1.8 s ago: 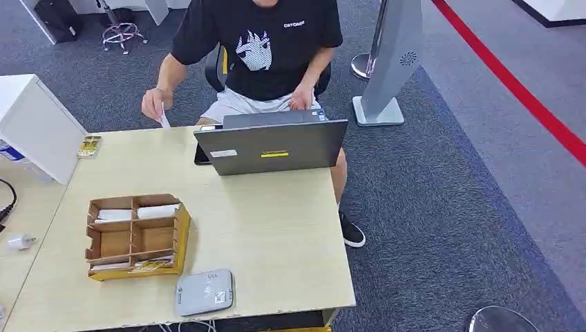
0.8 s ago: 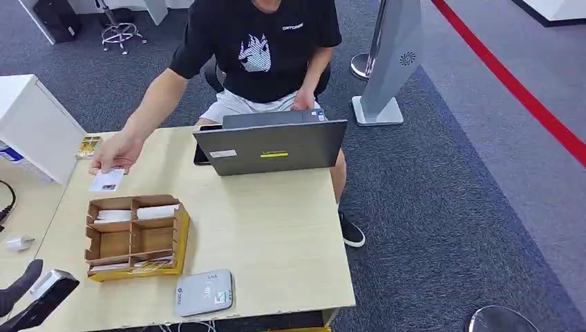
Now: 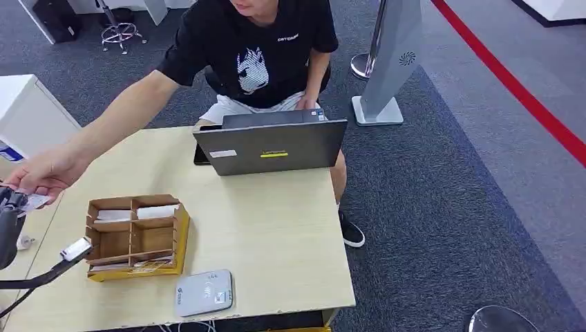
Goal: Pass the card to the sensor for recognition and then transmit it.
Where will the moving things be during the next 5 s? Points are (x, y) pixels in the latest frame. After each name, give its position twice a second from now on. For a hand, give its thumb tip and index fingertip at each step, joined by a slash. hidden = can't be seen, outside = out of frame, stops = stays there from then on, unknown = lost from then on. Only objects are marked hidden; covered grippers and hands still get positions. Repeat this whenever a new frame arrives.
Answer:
white ID card: (30, 202) (74, 231) (131, 268) (144, 280) (160, 288) (188, 285) (210, 282) (223, 278) (157, 233) (97, 198) (94, 190)
black phone: (205, 146) (200, 141) (194, 134) (212, 84) (227, 48) (231, 62) hidden hidden hidden hidden hidden
robot hand: (22, 215)/(24, 196) (71, 240)/(72, 226) (133, 273)/(130, 265) (147, 280)/(143, 272) (165, 284)/(161, 275) (198, 276)/(195, 267) (227, 287)/(224, 277) (220, 284)/(223, 274) (152, 241)/(155, 230) (94, 205)/(97, 193) (92, 197)/(93, 187)
human hand on the left: (25, 191)/(39, 202) (100, 160)/(102, 169) (193, 122)/(181, 129) (208, 75)/(201, 83) (223, 42)/(219, 50) (232, 64)/(226, 67) (233, 70)/(227, 75) (239, 70)/(232, 73) (238, 68)/(231, 72) (239, 66)/(233, 70) outside
human hand on the right: (299, 105)/(303, 112) (270, 94)/(271, 102) (235, 80)/(233, 90) (237, 78)/(236, 87) (238, 75)/(238, 84) (235, 70)/(237, 80) (236, 67)/(237, 77) (239, 68)/(240, 76) (206, 79)/(206, 92) (156, 95)/(157, 116) (98, 173)/(105, 186)

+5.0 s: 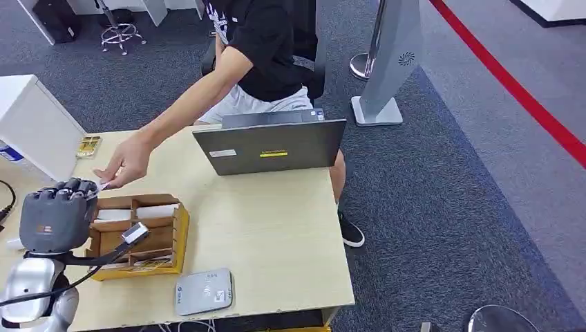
white ID card: (94, 190) (95, 188) (116, 165) (165, 120) (166, 129) (166, 138) (167, 143) stops
yellow card: (89, 146) (82, 149) (83, 148) (86, 147) hidden hidden hidden (103, 272) stops
robot hand: (92, 197)/(93, 187) (91, 195)/(92, 183) (97, 218)/(71, 194) (116, 276)/(25, 236) (115, 289)/(60, 245) (114, 303)/(94, 254) (113, 309)/(116, 258) (110, 304)/(116, 253) (110, 301)/(117, 250) (111, 299)/(120, 247) (100, 306)/(108, 254)
human hand on the left: outside outside outside (102, 123)/(85, 128) (94, 176)/(79, 186) (87, 229)/(73, 244) (103, 225)/(92, 240) (154, 135)/(146, 144) (188, 101)/(183, 107) (211, 103)/(208, 110) (213, 97)/(210, 104)
human hand on the right: (98, 173)/(105, 186) (99, 162)/(105, 177) (121, 142)/(125, 157) (168, 110)/(166, 121) (208, 109)/(208, 119) (248, 108)/(250, 116) (281, 101)/(285, 107) (302, 84)/(311, 87) (311, 85)/(319, 88) (313, 97)/(316, 103) (309, 99)/(310, 105)

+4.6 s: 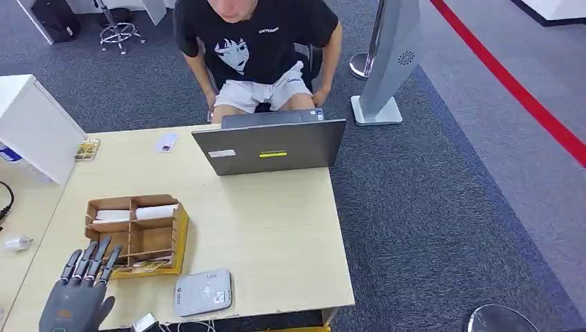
gray laptop: (271, 142) (271, 142) (271, 142) (271, 142) (271, 142) (271, 142) (266, 130) (264, 123) stops
robot hand: (112, 298)/(120, 247) (97, 308)/(105, 255) (85, 312)/(92, 258) (79, 307)/(83, 253) (87, 303)/(88, 250) (99, 293)/(98, 242) (94, 293)/(96, 241) (92, 293)/(95, 241) (95, 293)/(98, 241) (99, 292)/(103, 241) (102, 288)/(105, 249)
human hand on the left: (216, 104)/(212, 111) (213, 96)/(210, 102) (214, 87)/(211, 93) (220, 84)/(218, 90) (221, 116)/(216, 122) (215, 116)/(211, 123) (217, 106)/(212, 112) (212, 111)/(217, 121) (203, 129)/(224, 146) (201, 131)/(223, 150) (199, 134)/(221, 153)
human hand on the right: (313, 99)/(315, 105) (307, 99)/(309, 105) (305, 95)/(306, 102) (308, 94)/(307, 100) (311, 105)/(313, 112) (333, 109)/(340, 117) (321, 98)/(327, 104) (313, 91)/(319, 96) (311, 93)/(318, 99) stops

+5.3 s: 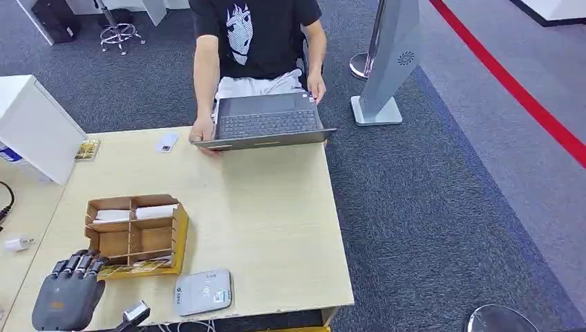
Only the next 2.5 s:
yellow card: (103, 272) (100, 261) (84, 223) (65, 190) (62, 184) (77, 160)
robot hand: (102, 282)/(105, 260) (95, 269)/(96, 257) (78, 232)/(79, 220) (58, 198)/(58, 185) (57, 195)/(56, 180) (59, 199)/(34, 163)
human hand on the left: (198, 138)/(221, 153) (199, 134)/(218, 153) (198, 137)/(206, 155) (130, 160)/(132, 177) (65, 169)/(76, 180) (81, 148)/(81, 153)
human hand on the right: (312, 94)/(317, 103) (308, 93)/(315, 101) (303, 90)/(312, 96) (306, 88)/(314, 93) (312, 85)/(319, 88) (309, 86)/(313, 90)

